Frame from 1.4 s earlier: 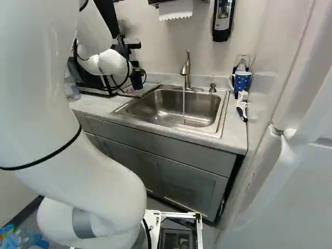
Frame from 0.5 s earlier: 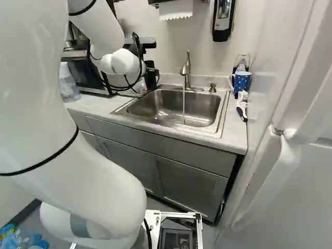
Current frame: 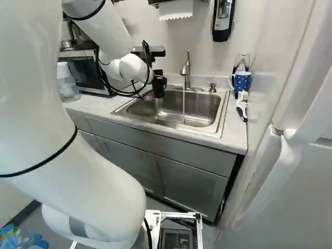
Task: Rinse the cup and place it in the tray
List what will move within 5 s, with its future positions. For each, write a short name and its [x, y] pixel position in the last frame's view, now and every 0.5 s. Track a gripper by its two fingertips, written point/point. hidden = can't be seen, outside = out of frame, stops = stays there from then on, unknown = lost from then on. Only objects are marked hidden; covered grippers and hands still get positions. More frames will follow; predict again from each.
dark blue plastic cup: [158, 86] [166, 92] [173, 97] [180, 101] [184, 101] stops
black robot gripper: [152, 80]/[165, 81] [160, 86]/[173, 87] [168, 91]/[181, 92] [174, 94]/[188, 95] [178, 94]/[192, 95] stops

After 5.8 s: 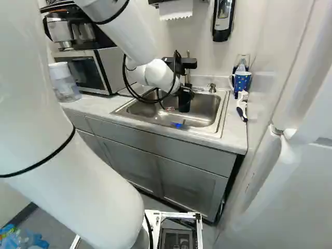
dark blue plastic cup: [184, 101] [184, 101] [184, 101] [183, 100] [177, 100] [169, 98] [163, 93] [161, 86] [160, 80] [159, 76] [159, 74]
black robot gripper: [178, 94]/[192, 95] [178, 94]/[192, 95] [178, 94]/[192, 95] [177, 94]/[191, 95] [171, 94]/[185, 95] [163, 91]/[177, 92] [157, 87]/[171, 88] [154, 80]/[169, 81] [153, 74]/[168, 75] [152, 70]/[167, 71] [152, 69]/[167, 72]

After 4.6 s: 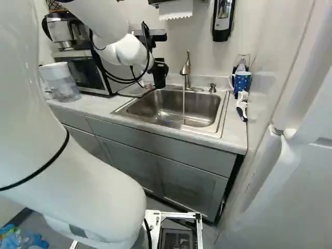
dark blue plastic cup: [159, 75] [159, 74] [158, 73] [158, 72] [158, 71] [159, 70] stops
black robot gripper: [152, 69]/[167, 70] [152, 68]/[167, 72] [153, 67]/[166, 75] [154, 66]/[165, 77] [156, 65]/[162, 78] [159, 64]/[160, 79] [161, 64]/[158, 79] stops

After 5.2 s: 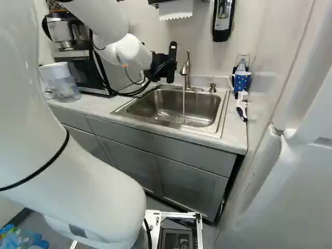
dark blue plastic cup: [160, 68] [159, 70] [159, 71] [158, 72] [158, 73] [159, 73] [159, 74] [159, 74] [158, 74] [156, 74] [150, 73]
black robot gripper: [161, 63]/[157, 78] [159, 64]/[160, 78] [157, 65]/[162, 78] [154, 66]/[164, 77] [153, 67]/[166, 75] [152, 68]/[167, 73] [152, 69]/[167, 70] [152, 69]/[167, 68] [151, 68]/[166, 68] [149, 68]/[164, 68] [143, 67]/[157, 67]

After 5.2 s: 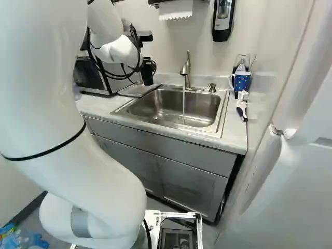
dark blue plastic cup: [147, 73] [141, 72] [139, 71] [139, 74] [139, 77] [139, 79] stops
black robot gripper: [140, 66]/[155, 67] [135, 66]/[149, 66] [132, 65]/[145, 66] [132, 69]/[145, 69] [131, 71]/[146, 71] [129, 71]/[148, 72] [128, 71]/[149, 72] [128, 65]/[150, 67] [128, 60]/[150, 61] [128, 54]/[151, 56] [133, 50]/[157, 51]

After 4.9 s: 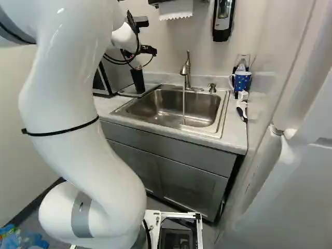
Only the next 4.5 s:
black robot gripper: [132, 50]/[156, 52] [139, 46]/[163, 48] [146, 45]/[170, 47] [153, 43]/[177, 45] [160, 41]/[184, 43] [166, 39]/[190, 41] [166, 39]/[191, 41] [166, 39]/[191, 41] [167, 41]/[191, 43] [166, 42]/[190, 44]

